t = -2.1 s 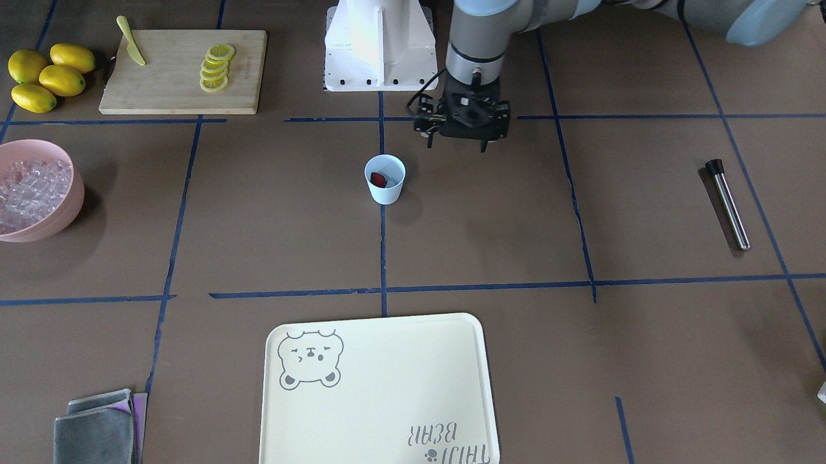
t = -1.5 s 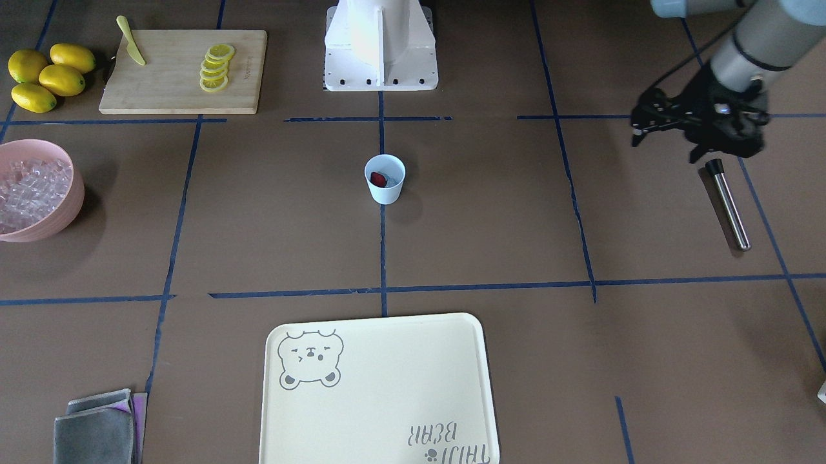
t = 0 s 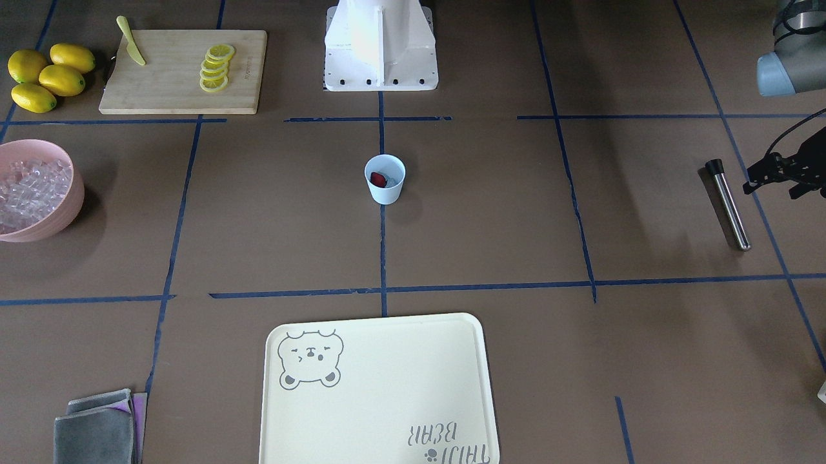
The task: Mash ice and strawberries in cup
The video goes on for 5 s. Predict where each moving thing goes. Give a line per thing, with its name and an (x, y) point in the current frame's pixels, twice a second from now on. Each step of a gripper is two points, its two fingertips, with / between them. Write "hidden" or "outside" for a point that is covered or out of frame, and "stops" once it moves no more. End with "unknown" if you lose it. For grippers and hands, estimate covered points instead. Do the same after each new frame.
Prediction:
steel muddler with black tip: (729, 204) (729, 204) (729, 204) (729, 204) (729, 204) (686, 216) (627, 225) (539, 189) (450, 154) (385, 128) (372, 126)
robot's left gripper: (790, 195)/(747, 189) (784, 217)/(741, 214) (770, 225)/(731, 223) (756, 226)/(722, 223) (742, 227)/(724, 225) (713, 240)/(699, 235) (603, 245)/(590, 234) (503, 207)/(493, 191) (425, 159)/(416, 143) (370, 116)/(364, 103) (363, 118)/(357, 106)

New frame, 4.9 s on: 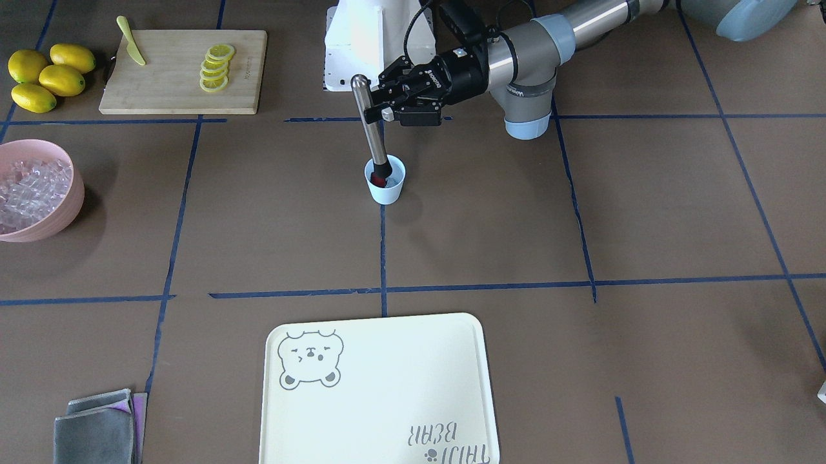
steel muddler with black tip: (372, 125) (372, 130) (372, 134) (370, 136) (367, 134) (362, 127) (351, 108) (375, 124) (398, 140) (456, 161) (538, 184)
robot's left gripper: (362, 116)/(356, 104) (363, 121)/(357, 110) (364, 126)/(358, 117) (363, 128)/(358, 118) (360, 126)/(355, 116) (351, 121)/(345, 110) (335, 100)/(328, 89) (345, 110)/(338, 100) (378, 145)/(370, 136) (422, 172)/(414, 164) (486, 198)/(478, 189)

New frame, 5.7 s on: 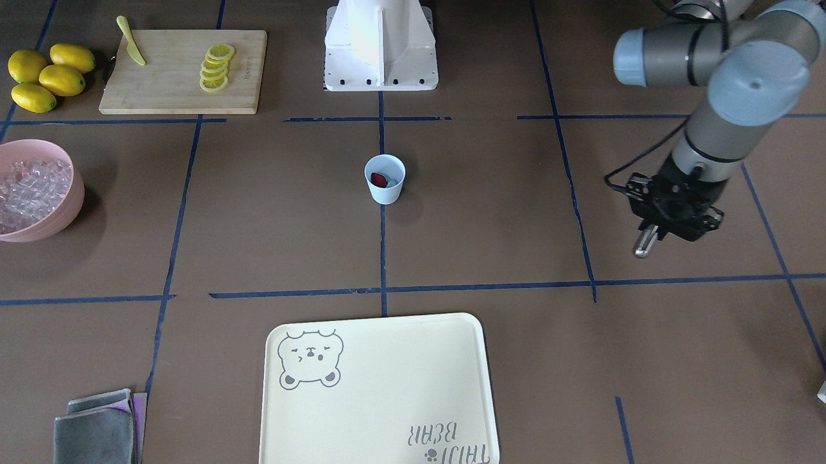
steel muddler with black tip: (659, 219) (766, 200) (809, 189) (803, 184) (774, 185) (744, 185) (728, 189) stops
robot's left gripper: (659, 235)/(644, 227) (787, 230)/(770, 227) outside/(813, 208) (818, 207)/(805, 209) (774, 207)/(761, 208) (748, 208)/(735, 208) (743, 208)/(724, 207) (756, 206)/(715, 202) (785, 199)/(742, 192) outside outside

